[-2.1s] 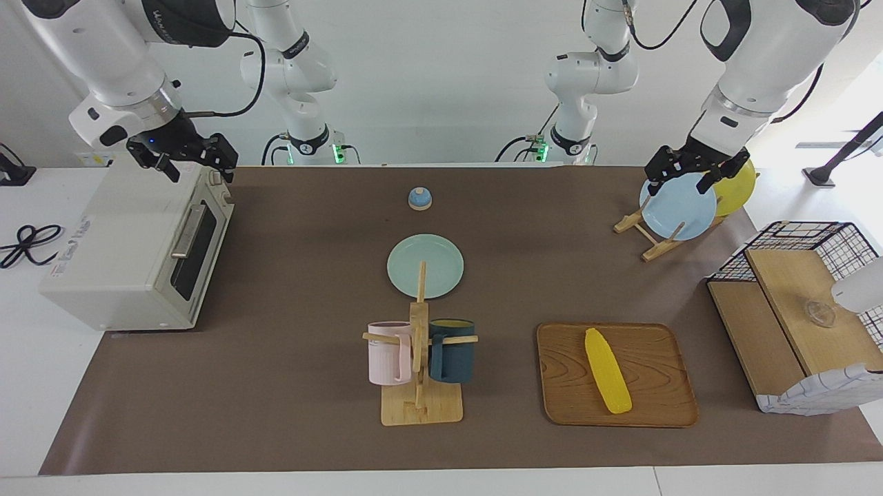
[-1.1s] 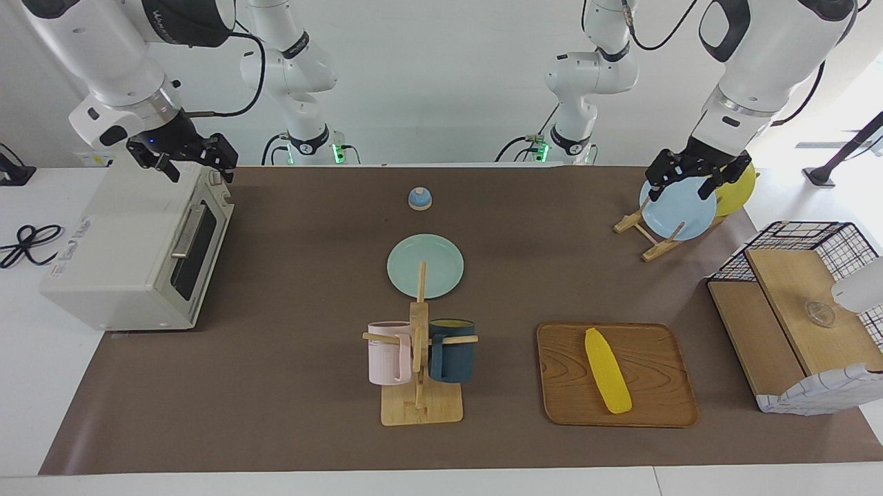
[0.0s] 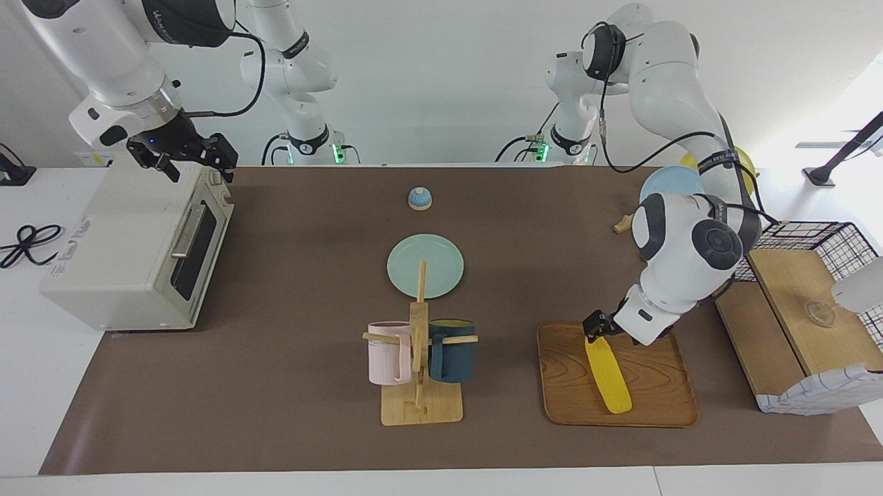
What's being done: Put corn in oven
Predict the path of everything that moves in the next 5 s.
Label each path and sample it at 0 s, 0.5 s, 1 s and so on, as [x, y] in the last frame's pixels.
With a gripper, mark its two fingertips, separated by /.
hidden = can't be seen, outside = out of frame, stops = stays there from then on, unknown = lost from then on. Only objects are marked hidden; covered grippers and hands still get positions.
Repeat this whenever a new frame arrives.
yellow corn cob: [607, 369] [607, 369] [609, 368] [600, 347] [542, 271] [448, 238] [428, 256] [424, 263] stops
oven door with glass window: [199, 248] [199, 248] [199, 248] [199, 248] [199, 248] [199, 248] [199, 248] [200, 248] [207, 250] [219, 256] [230, 263]
robot's left gripper: [594, 340]/[635, 341] [592, 370]/[632, 370] [599, 378]/[622, 378] [599, 360]/[623, 359] [527, 273]/[550, 273] [432, 242]/[453, 243] [414, 259]/[434, 261] [412, 264]/[432, 265] [413, 267]/[449, 269] [465, 259]/[505, 259] [592, 257]/[634, 254]
robot's right gripper: [178, 178]/[228, 179] [178, 178]/[228, 179] [181, 180]/[224, 180] [208, 202]/[211, 202] [210, 216]/[210, 216] [193, 224]/[194, 224] [188, 225]/[188, 225] [187, 226]/[187, 226] [209, 230]/[210, 230] [240, 242]/[240, 242] [267, 262]/[267, 262]

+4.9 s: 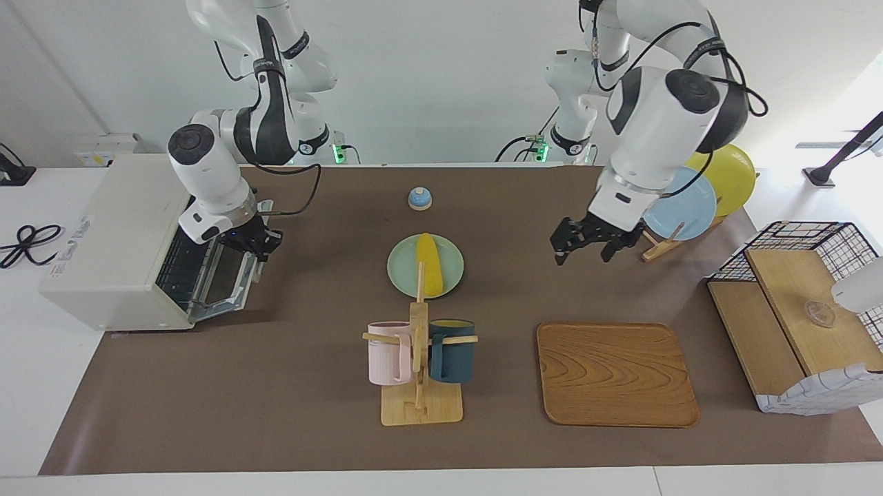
yellow corn cob: [429, 265] [429, 265] [429, 265] [429, 265] [429, 265] [429, 265] [429, 265] [429, 265] [429, 265] [421, 265] [382, 264]
light green plate: [425, 266] [425, 266] [425, 266] [425, 266] [425, 266] [425, 266] [425, 266] [425, 266] [425, 266] [419, 266] [381, 264]
robot's left gripper: [564, 262]/[606, 259] [645, 229]/[689, 228] [642, 205]/[686, 203] [653, 192]/[697, 190] [655, 194]/[699, 191] stops
robot's right gripper: [264, 259]/[264, 259] [275, 269]/[276, 269] [284, 281]/[284, 281] [313, 278]/[316, 278] [303, 259]/[338, 259] [363, 239]/[403, 236] [439, 235]/[477, 234] [454, 255]/[481, 252] [449, 257]/[471, 253] [452, 257]/[455, 256] [421, 258]/[422, 258]

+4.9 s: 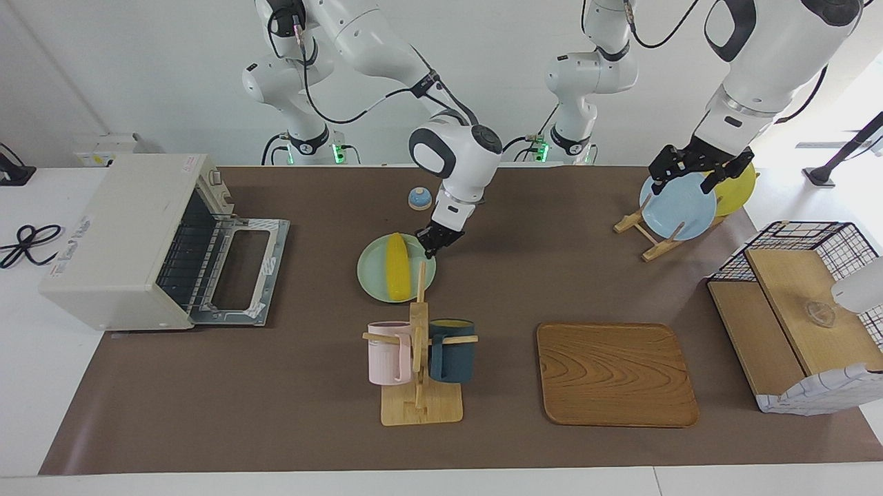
yellow corn cob: [397, 267] [330, 253] [263, 241] [214, 241] [191, 247] [192, 249] stops
light green plate: [396, 267] [328, 253] [263, 240] [218, 240] [200, 246] stops
robot's right gripper: [429, 258]/[430, 258] [361, 257]/[362, 257] [306, 233]/[307, 233] [249, 231]/[250, 231] [233, 240]/[235, 240] [230, 241]/[238, 241] [233, 242]/[242, 242] [269, 236]/[269, 236] [293, 246]/[294, 246] stops

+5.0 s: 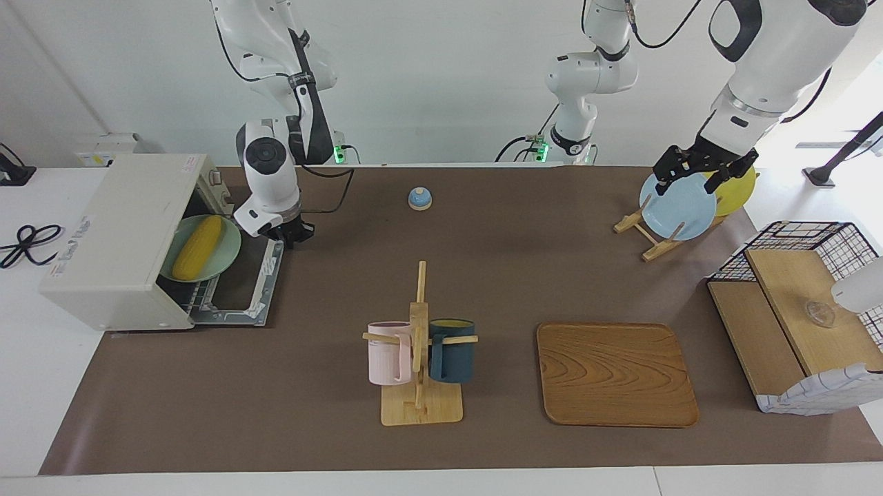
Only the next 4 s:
yellow corn cob: [199, 248] [193, 246] [181, 242] hidden hidden hidden hidden hidden hidden
oven door with glass window: [241, 271] [237, 268] [223, 259] [207, 252] [199, 248] stops
robot's right gripper: [290, 247]/[290, 247] [283, 239]/[283, 239] [251, 226]/[251, 226] [196, 210]/[196, 210] [200, 194]/[200, 194] [207, 183]/[237, 181] [201, 177]/[251, 173] [194, 175]/[244, 174] [193, 174]/[244, 173]

